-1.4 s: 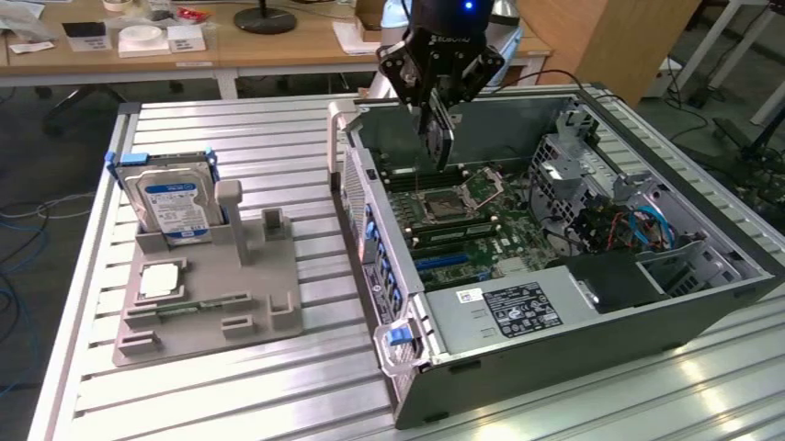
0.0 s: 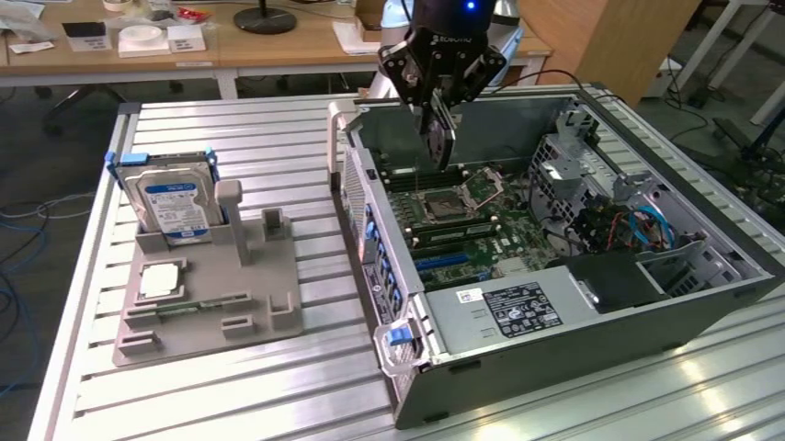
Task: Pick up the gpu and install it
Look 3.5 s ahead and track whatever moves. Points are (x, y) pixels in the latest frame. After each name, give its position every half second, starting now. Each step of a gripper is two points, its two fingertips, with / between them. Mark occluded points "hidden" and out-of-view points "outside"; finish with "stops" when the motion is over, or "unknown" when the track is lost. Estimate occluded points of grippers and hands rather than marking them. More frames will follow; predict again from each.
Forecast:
black graphics card: (440, 131) (445, 131) (449, 131) (453, 131) (457, 131) (461, 135) (468, 136) (477, 137)
gripper: (436, 130)/(421, 130) (436, 130)/(421, 130) (436, 130)/(421, 130) (441, 129)/(427, 130) (452, 129)/(437, 130) (454, 133)/(439, 134) (460, 134)/(445, 135) (474, 134)/(460, 135)

